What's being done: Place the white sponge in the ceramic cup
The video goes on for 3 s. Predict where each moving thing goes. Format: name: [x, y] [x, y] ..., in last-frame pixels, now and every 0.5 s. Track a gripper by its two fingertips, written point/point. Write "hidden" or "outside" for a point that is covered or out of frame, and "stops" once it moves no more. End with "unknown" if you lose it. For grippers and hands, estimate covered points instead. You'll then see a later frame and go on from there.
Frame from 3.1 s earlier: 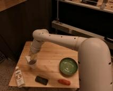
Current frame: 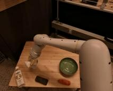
white sponge: [28, 64] [28, 64] [27, 63] [26, 64] [27, 65] stops
robot's right gripper: [30, 66]/[27, 62] [31, 67]/[27, 62] [31, 67]/[26, 61] [28, 65]/[25, 62] [28, 65]/[26, 63] [30, 68]/[26, 62] [31, 69]/[25, 62]

